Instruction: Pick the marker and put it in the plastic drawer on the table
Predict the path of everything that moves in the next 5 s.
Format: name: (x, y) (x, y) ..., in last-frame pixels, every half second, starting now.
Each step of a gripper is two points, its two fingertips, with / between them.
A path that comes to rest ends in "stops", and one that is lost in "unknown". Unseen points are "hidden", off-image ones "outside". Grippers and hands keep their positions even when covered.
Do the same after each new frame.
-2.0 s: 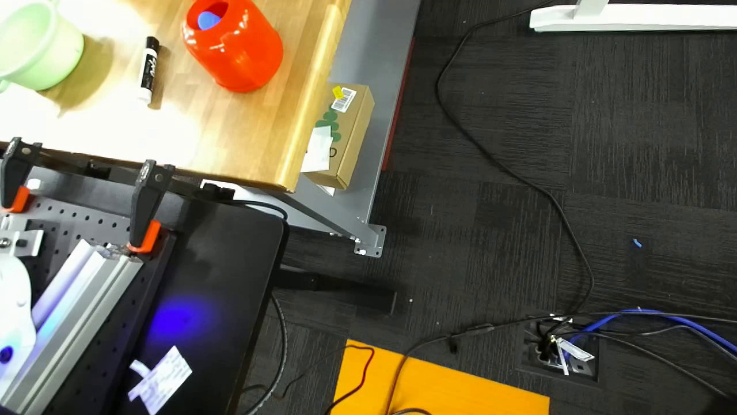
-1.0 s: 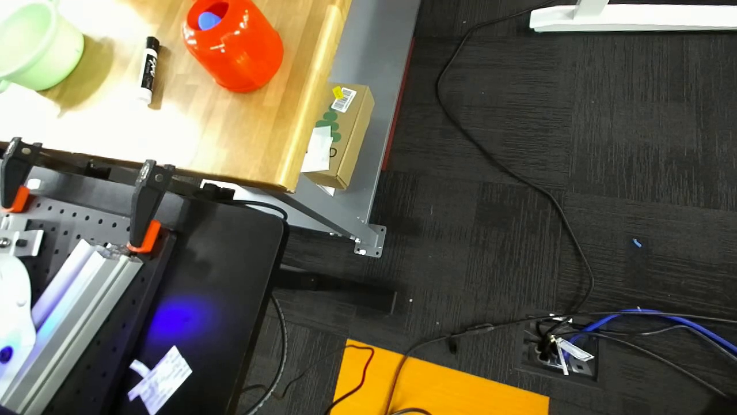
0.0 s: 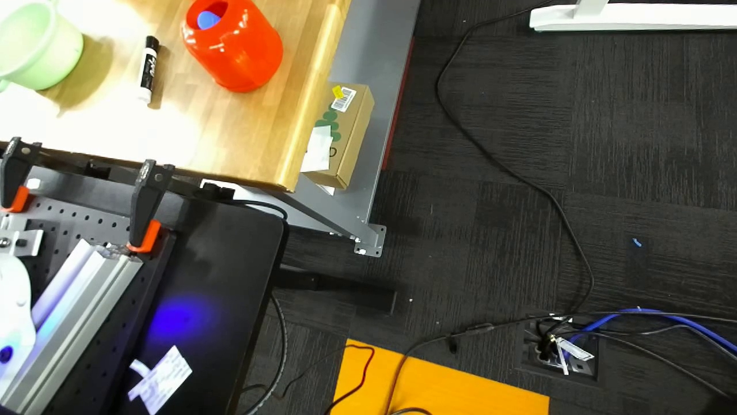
black robot gripper: outside outside outside outside outside (38, 30)/(114, 17) (44, 38)/(120, 27) (56, 54)/(131, 44) (91, 71)/(160, 61) (103, 73)/(170, 65) (115, 74)/(168, 68)

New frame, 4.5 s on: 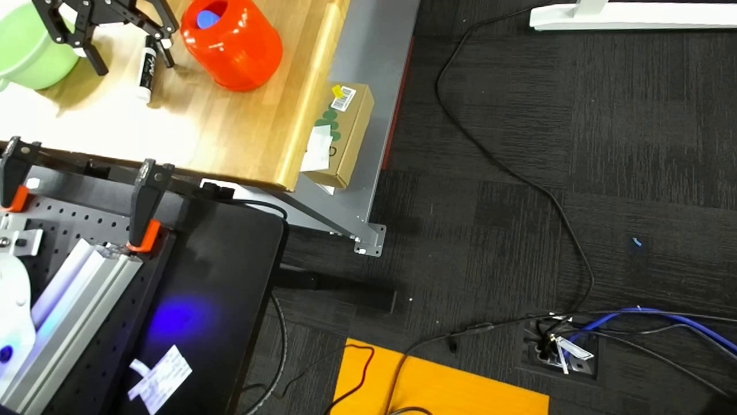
black and white marker: (150, 71) (150, 71) (150, 71) (150, 72) (142, 80) (108, 95) (74, 81) (42, 51) (24, 30) (18, 18) (17, 9)
black robot gripper: (104, 73)/(170, 66) (115, 74)/(168, 68) (127, 76)/(165, 71) (138, 82)/(160, 79) (133, 90)/(151, 88) (99, 106)/(119, 103) (65, 92)/(85, 87) (35, 62)/(55, 54) (17, 40)/(37, 32) (10, 27)/(30, 20) (6, 20)/(25, 13)

